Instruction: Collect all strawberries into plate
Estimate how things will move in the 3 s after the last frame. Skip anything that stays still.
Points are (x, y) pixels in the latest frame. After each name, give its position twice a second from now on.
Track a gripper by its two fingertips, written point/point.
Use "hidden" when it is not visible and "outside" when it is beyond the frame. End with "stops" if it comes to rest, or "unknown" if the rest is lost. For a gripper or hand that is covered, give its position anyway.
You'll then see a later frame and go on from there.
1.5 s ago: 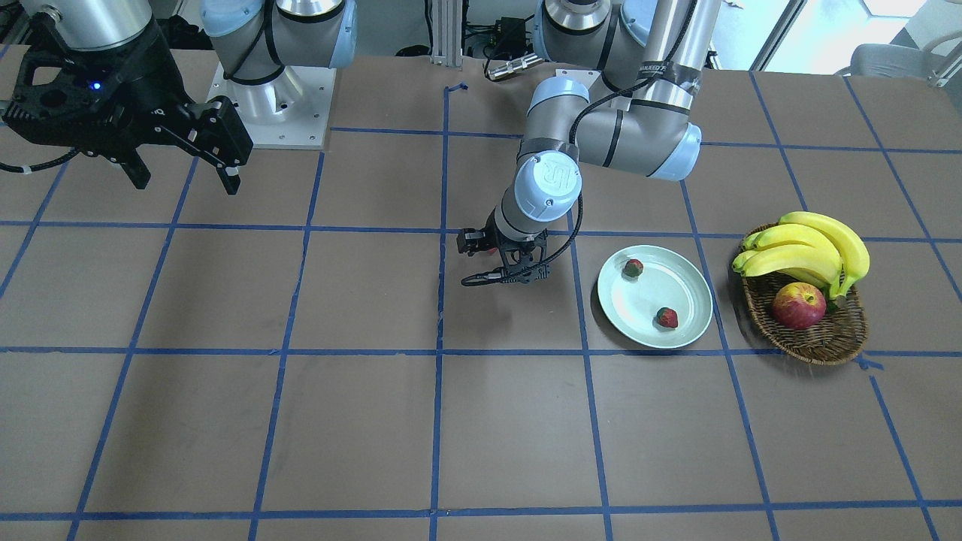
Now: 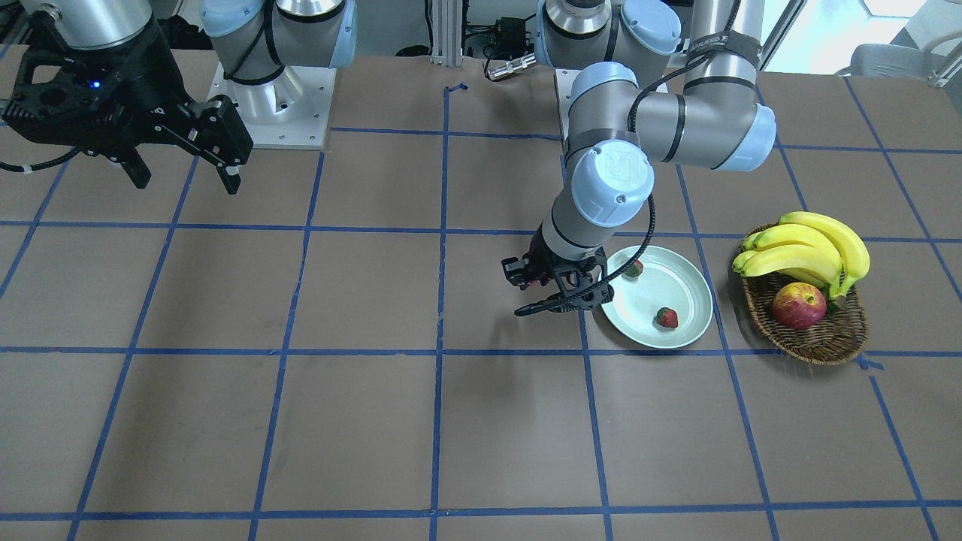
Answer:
robot's left gripper: (541, 281)/(524, 285) (634, 299)/(617, 303) (658, 301)/(640, 304) (688, 298)/(638, 307) (721, 281)/(662, 290) (705, 239)/(637, 244) (685, 181)/(612, 181)

